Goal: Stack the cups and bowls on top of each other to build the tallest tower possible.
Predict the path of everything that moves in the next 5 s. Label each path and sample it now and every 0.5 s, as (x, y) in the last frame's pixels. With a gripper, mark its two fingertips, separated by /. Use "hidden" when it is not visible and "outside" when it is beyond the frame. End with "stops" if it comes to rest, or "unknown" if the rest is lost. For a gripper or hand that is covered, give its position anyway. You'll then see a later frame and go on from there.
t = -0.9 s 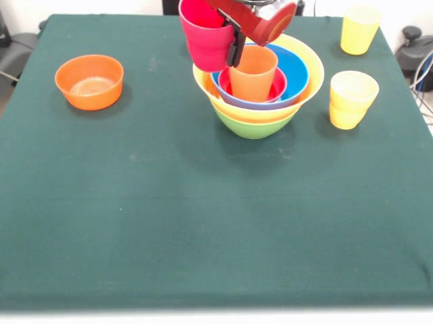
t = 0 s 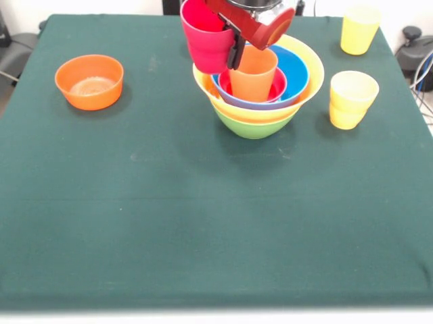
pink cup: (208, 34) (222, 34) (231, 35) (231, 34) (246, 33) (250, 30) (247, 25) (245, 22) (246, 22) (247, 22) (251, 25)
robot gripper: (210, 44)/(233, 68) (223, 45)/(245, 68) (231, 45)/(254, 68) (231, 45)/(254, 67) (245, 44)/(268, 66) (248, 42)/(271, 63) (243, 37)/(266, 58) (242, 35)/(265, 55) (242, 35)/(265, 55) (244, 35)/(267, 55) (248, 35)/(271, 56)

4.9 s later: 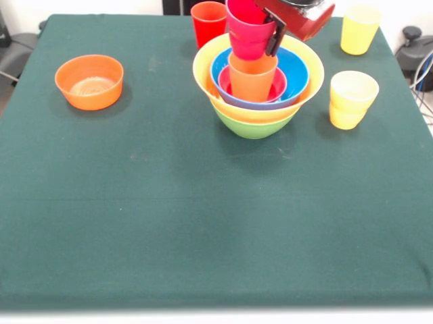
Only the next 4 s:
pink cup: (250, 22) (252, 35) (256, 68) stops
robot gripper: (247, 35)/(270, 55) (254, 36)/(277, 58) (254, 40)/(284, 64) (254, 41)/(284, 64) (253, 37)/(284, 61) (252, 18)/(283, 44) outside (56, 31)/(81, 65) (30, 63)/(53, 96)

